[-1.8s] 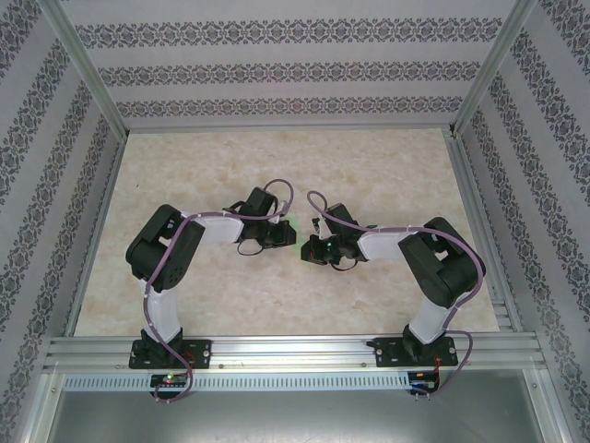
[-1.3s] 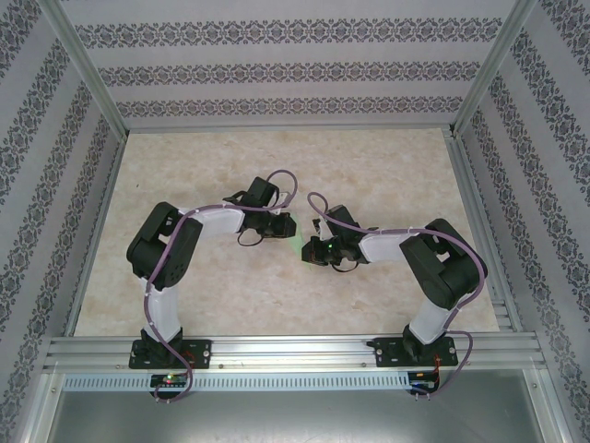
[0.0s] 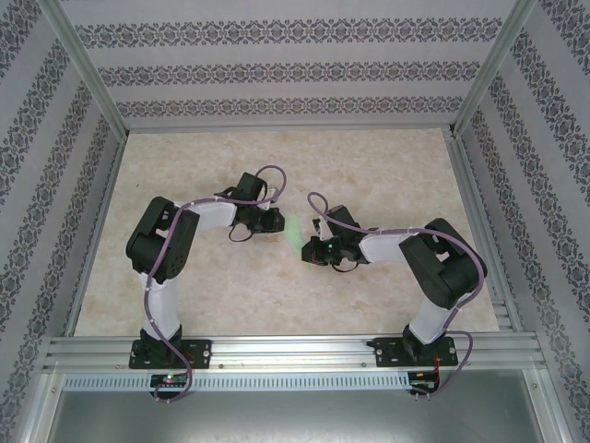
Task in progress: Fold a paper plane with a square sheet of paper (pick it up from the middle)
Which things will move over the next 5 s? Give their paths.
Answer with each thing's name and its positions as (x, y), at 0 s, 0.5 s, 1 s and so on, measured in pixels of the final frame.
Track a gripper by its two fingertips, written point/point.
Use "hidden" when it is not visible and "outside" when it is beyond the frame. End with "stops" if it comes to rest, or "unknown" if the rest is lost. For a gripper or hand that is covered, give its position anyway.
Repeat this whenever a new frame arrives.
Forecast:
robot's left gripper: (279, 227)/(282, 227) (268, 213)/(271, 212) (272, 211)/(274, 211) (297, 242)/(297, 242) (295, 246)/(296, 246) (284, 231)/(284, 231) (279, 225)/(279, 225) (261, 205)/(262, 205) (282, 219)/(282, 218) (285, 235)/(286, 235) (286, 234)/(286, 234)
robot's right gripper: (302, 260)/(303, 261) (302, 260)/(302, 260) (302, 260)/(302, 260) (302, 260)/(302, 260) (302, 261)/(302, 261) (302, 261)/(302, 261) (302, 261)/(302, 261) (302, 261)/(302, 261) (306, 262)/(306, 262) (298, 249)/(299, 249) (293, 255)/(293, 255)

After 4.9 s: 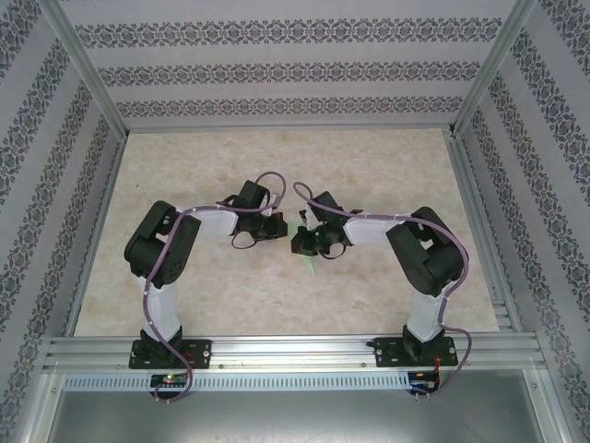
green folded paper: (296, 238) (296, 238) (296, 238) (296, 238) (296, 238) (296, 238) (296, 238) (299, 237) (306, 234) (313, 231) (298, 241)
robot's left gripper: (286, 234)/(286, 234) (286, 234)/(286, 234) (284, 232)/(286, 232) (279, 217)/(296, 215) (288, 234)/(307, 234) (282, 238)/(303, 238) (283, 239)/(301, 239) (286, 236)/(295, 236) (290, 235)/(290, 235) (301, 224)/(301, 224) (287, 238)/(287, 238)
robot's right gripper: (292, 252)/(292, 252) (304, 267)/(304, 267) (317, 275)/(323, 276) (336, 231)/(358, 238) (342, 235)/(367, 245) (343, 236)/(367, 245) (342, 237)/(366, 246) (341, 238)/(365, 248) (342, 238)/(365, 247) (339, 227)/(359, 238) (311, 233)/(323, 238)

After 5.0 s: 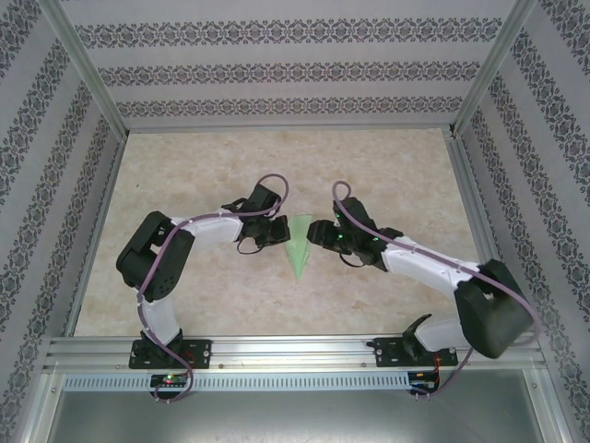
green folded paper: (298, 241) (290, 242) (290, 242) (290, 242) (290, 242) (290, 242) (290, 242) (291, 242) (294, 241) (306, 236) (313, 234)
robot's left gripper: (286, 238)/(287, 238) (280, 237)/(280, 237) (280, 238)/(281, 237) (280, 238)/(281, 238) (280, 238)/(280, 237) (279, 238)/(280, 238) (279, 239)/(280, 238) (279, 239)/(280, 238) (275, 240)/(281, 237) (243, 233)/(263, 224) (232, 236)/(258, 225)
robot's right gripper: (310, 233)/(323, 238) (288, 238)/(298, 240) (287, 245)/(298, 247) (283, 249)/(296, 251) (280, 256)/(295, 258) (287, 256)/(295, 257) (289, 253)/(297, 254) (288, 253)/(295, 254) (294, 257)/(295, 257) (313, 248)/(314, 248) (312, 250)/(315, 250)

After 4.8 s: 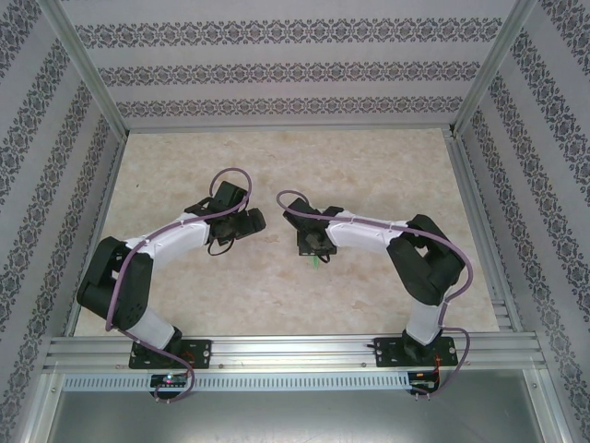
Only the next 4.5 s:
green folded paper: (313, 234) (313, 234) (312, 231) (309, 213) (306, 204) stops
robot's left gripper: (234, 235)/(258, 224) (230, 237)/(258, 225) (228, 238)/(257, 226) (225, 240)/(254, 228) (224, 240)/(254, 229) (219, 230)/(249, 218) (174, 204)/(207, 193) (147, 222)/(179, 211) (169, 205)/(201, 203) (175, 204)/(207, 204)
robot's right gripper: (312, 248)/(315, 248) (311, 250)/(314, 250) (311, 246)/(313, 246) (304, 214)/(306, 214) (305, 219)/(308, 220) (299, 207)/(314, 209) (351, 180)/(385, 188) (415, 205)/(448, 219) (406, 198)/(439, 207) (399, 196)/(431, 203)

